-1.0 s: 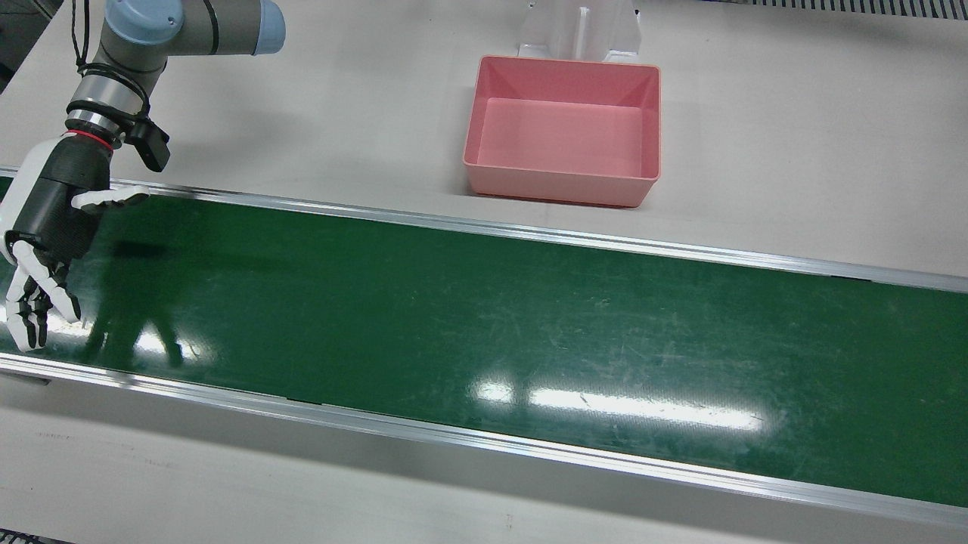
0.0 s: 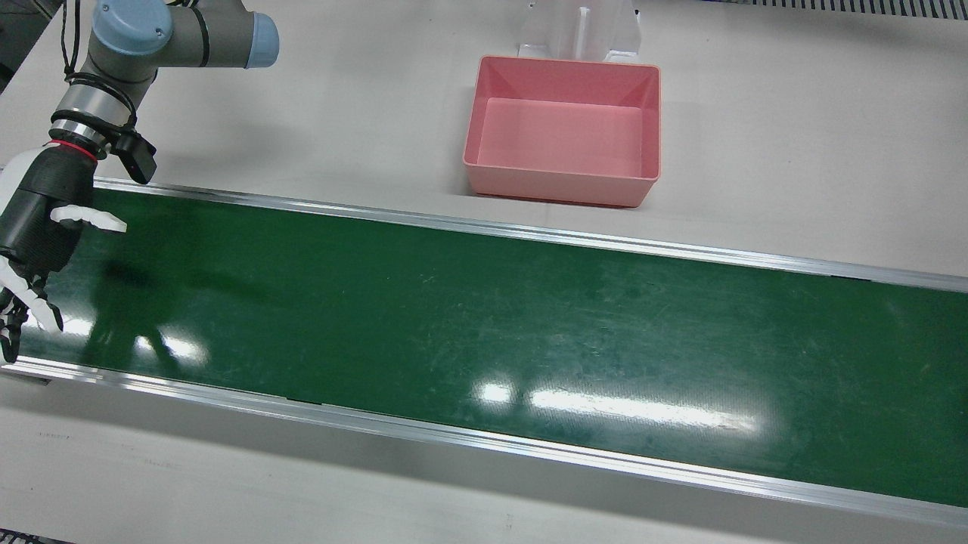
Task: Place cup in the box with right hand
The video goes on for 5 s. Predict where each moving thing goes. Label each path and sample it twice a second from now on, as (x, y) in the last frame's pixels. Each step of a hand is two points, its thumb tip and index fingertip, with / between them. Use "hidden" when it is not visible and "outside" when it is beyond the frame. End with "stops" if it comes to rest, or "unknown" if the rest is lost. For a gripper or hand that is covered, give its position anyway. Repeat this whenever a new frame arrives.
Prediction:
light blue plastic cup: hidden hidden hidden (802, 360) (693, 344) (607, 331) (533, 321) (462, 312) (391, 303) (304, 292) (193, 275)
five-fingered robot hand: (124, 228)/(59, 329) (138, 227)/(71, 330) (152, 225)/(83, 331) (163, 223)/(95, 331) (169, 222)/(104, 333) (171, 222)/(109, 335) (172, 223)/(112, 335) (178, 227)/(119, 335) (184, 230)/(127, 334) (191, 234)/(136, 334) (201, 236)/(147, 328)

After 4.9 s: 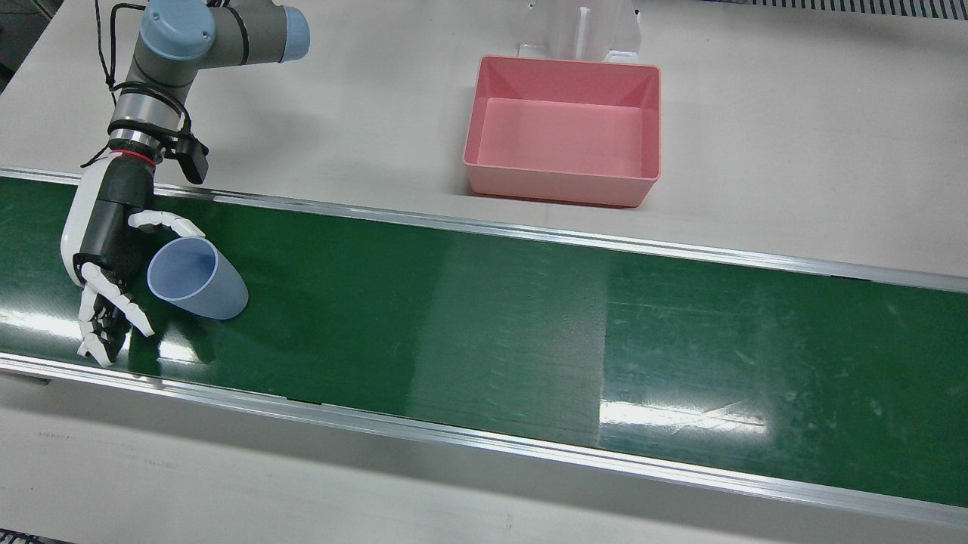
light blue plastic cup: (198, 278) (163, 258) (129, 237) (181, 190) (329, 114) (422, 69) (452, 66) (525, 61) (556, 75) (534, 114) (512, 154)
five-fingered robot hand: (203, 237)/(150, 332) (190, 229)/(132, 304) (178, 220)/(115, 276) (225, 174)/(186, 220) (339, 87)/(354, 135) (413, 36)/(460, 84) (448, 33)/(491, 84) (534, 20)/(554, 86) (543, 25)/(543, 104) (451, 55)/(435, 141) (360, 85)/(327, 178)

